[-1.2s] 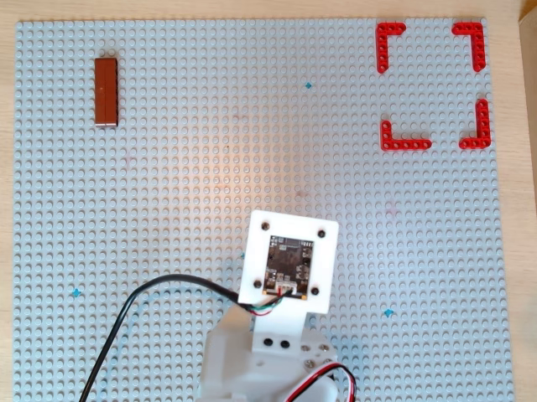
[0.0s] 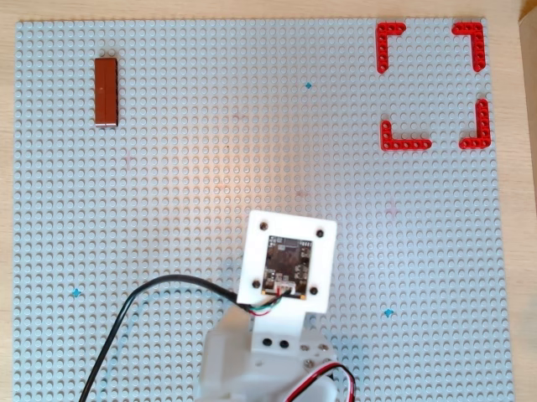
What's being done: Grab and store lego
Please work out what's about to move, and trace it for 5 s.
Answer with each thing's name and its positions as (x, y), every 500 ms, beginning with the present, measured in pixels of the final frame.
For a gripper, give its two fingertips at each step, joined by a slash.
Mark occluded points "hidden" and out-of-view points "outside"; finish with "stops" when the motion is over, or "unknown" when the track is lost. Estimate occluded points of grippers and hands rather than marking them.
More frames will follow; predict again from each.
white robot gripper: (272, 314)/(282, 315) (253, 296)/(263, 297) (154, 184)/(167, 184) (90, 87)/(123, 84) (82, 87)/(127, 83) (87, 95)/(127, 92) (85, 99)/(114, 97) (71, 85)/(94, 84) (54, 43)/(79, 41) (178, 17)/(204, 16) (371, 26)/(397, 28)

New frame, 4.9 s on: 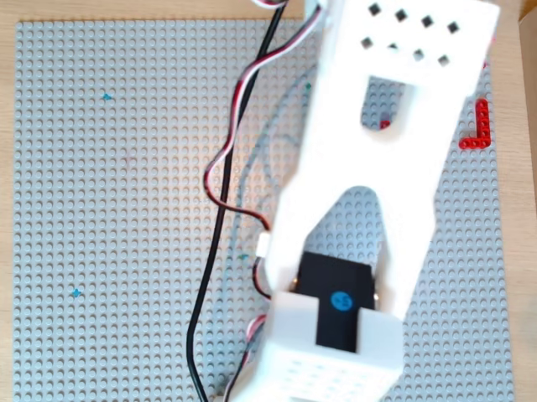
white robot gripper: (368, 20)/(394, 22) (386, 52)/(413, 53) (405, 84)/(432, 84) (415, 91)/(452, 92) (420, 70)/(462, 73) (394, 66)/(431, 69) (328, 174)/(352, 176) (263, 282)/(274, 283) (260, 294)/(271, 295) (257, 307)/(268, 308) (256, 314)/(266, 315)

